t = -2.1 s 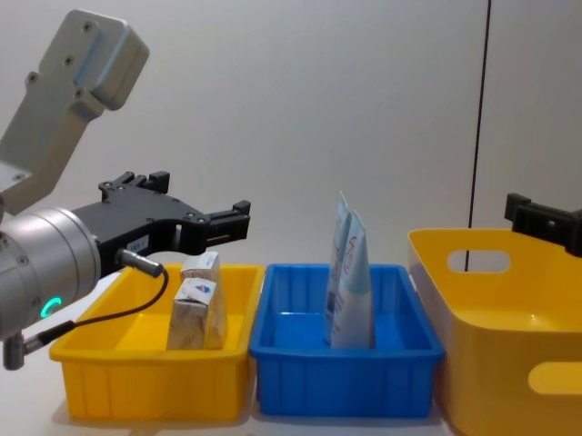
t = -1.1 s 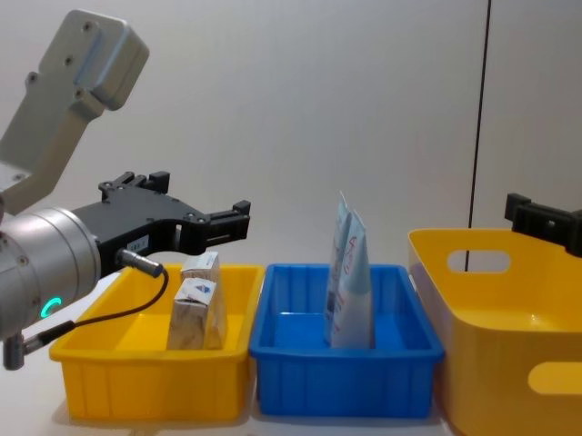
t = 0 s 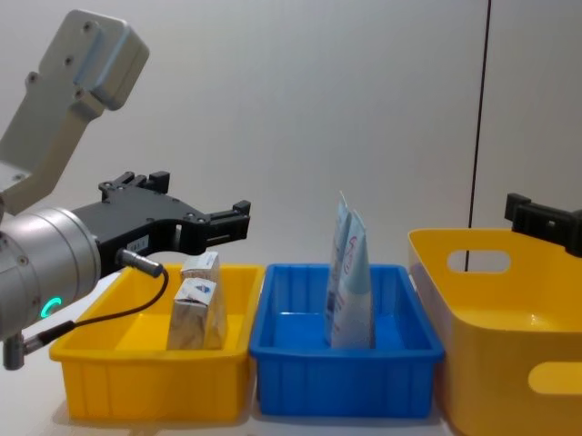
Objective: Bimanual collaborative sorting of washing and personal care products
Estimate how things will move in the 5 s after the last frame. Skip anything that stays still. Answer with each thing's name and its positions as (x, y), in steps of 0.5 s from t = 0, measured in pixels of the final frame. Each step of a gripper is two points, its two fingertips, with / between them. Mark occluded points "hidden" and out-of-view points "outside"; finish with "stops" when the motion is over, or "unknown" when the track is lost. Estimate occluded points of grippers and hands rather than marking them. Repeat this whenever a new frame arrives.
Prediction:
white leaf-patterned carton: (192, 326) (192, 326) (192, 326) (192, 326) (192, 326) (192, 326) (190, 326) (189, 326) (190, 307) (192, 280) (194, 253)
left gripper: (162, 182)/(244, 219) (173, 202)/(252, 237) (176, 235)/(251, 270) (170, 254)/(243, 286) (163, 271)/(232, 298) (158, 285)/(224, 308) (165, 292)/(223, 311) (171, 298)/(223, 313) (177, 277)/(222, 291) (181, 247)/(221, 261) (186, 217)/(220, 231)

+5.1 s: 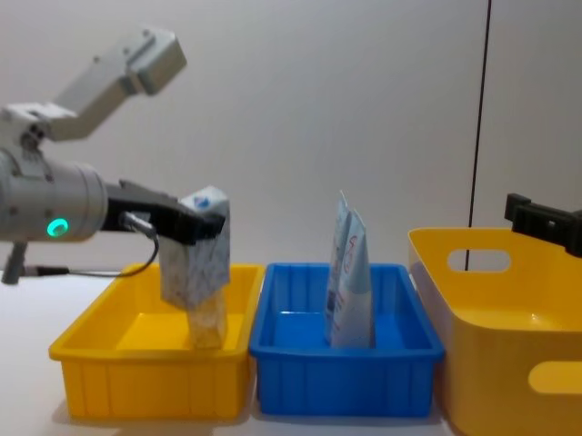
white leaf-patterned carton: (195, 248) (216, 182) (250, 149) (291, 173) (333, 210) (348, 252) (356, 259) stops
left gripper: (186, 211)/(220, 225) (205, 140)/(239, 156) (239, 101)/(270, 120) (283, 114)/(310, 137) (329, 138)/(351, 166) (347, 176)/(367, 206) (356, 184)/(376, 215) stops
right gripper: (512, 207)/(580, 196) (512, 207)/(580, 196) (512, 207)/(580, 196) (512, 207)/(580, 196) (512, 207)/(580, 196) (512, 207)/(580, 196) (512, 207)/(580, 196) (499, 196)/(579, 185) (493, 186)/(560, 173) (497, 192)/(543, 172) (513, 226)/(527, 192)

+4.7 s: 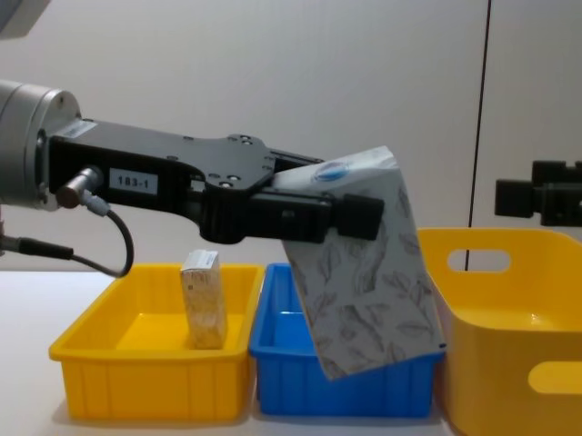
right gripper: (501, 198)/(537, 175) (521, 244)/(520, 203) (502, 352)/(465, 256) (497, 391)/(442, 271) (516, 349)/(461, 241) (512, 291)/(474, 204) (469, 283)/(451, 207) (430, 299)/(419, 227) (397, 305)/(393, 240) (371, 304)/(373, 251) (345, 302)/(353, 263)

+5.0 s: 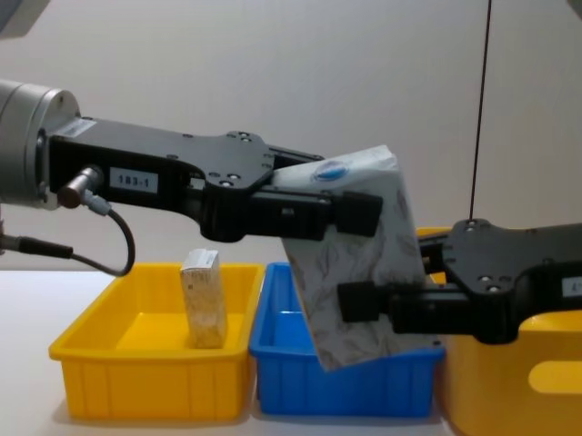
white leaf-patterned carton: (356, 257) (363, 254) (408, 250) (478, 213) (548, 156) (580, 116) (580, 120) (575, 159) (549, 206) (504, 296) (503, 356)
left gripper: (357, 184)/(377, 215) (358, 182)/(381, 230) (357, 179)/(382, 236) (350, 170)/(379, 224) (339, 156)/(375, 205) (313, 137)/(361, 178) (289, 122)/(345, 158) (280, 116)/(338, 151) stops
right gripper: (345, 302)/(353, 263) (351, 296)/(359, 257) (396, 289)/(401, 251) (465, 249)/(472, 218) (534, 187)/(547, 166) (574, 145)/(580, 133) (579, 145)/(580, 138) (559, 180)/(580, 177) (530, 206)/(566, 204) (509, 213)/(556, 216) (489, 216)/(544, 219)

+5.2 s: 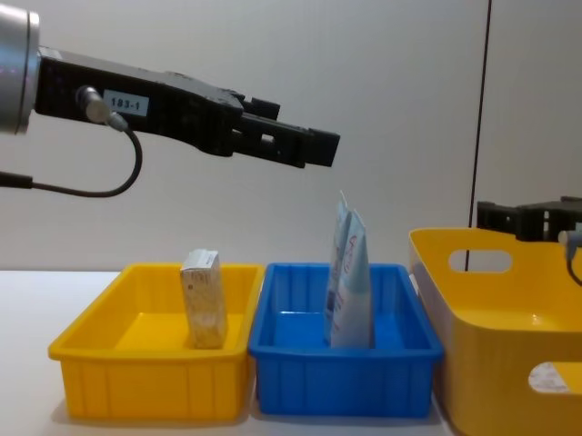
light blue and white tube: (352, 294) (352, 294) (352, 294) (352, 294) (352, 294) (352, 294) (352, 294) (357, 294) (365, 281) (384, 223) (426, 119)
right gripper: (481, 215)/(538, 218) (417, 204)/(476, 204) (357, 208)/(421, 206) (311, 213)/(378, 209) (318, 222)/(386, 217) (321, 233)/(390, 229) (331, 245)/(391, 240) (347, 247)/(378, 243) (355, 233)/(370, 230) (379, 166)/(394, 164) (440, 54)/(454, 54)

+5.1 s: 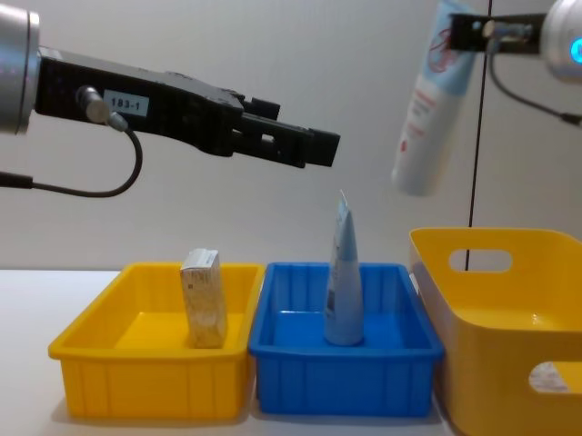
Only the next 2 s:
light blue and white tube: (435, 98) (497, 110) (497, 215) (474, 330) (473, 327)
right gripper: (453, 32)/(467, 32) (518, 45)/(530, 45) (522, 84)/(546, 84) (503, 100)/(554, 100) (486, 103)/(547, 102)

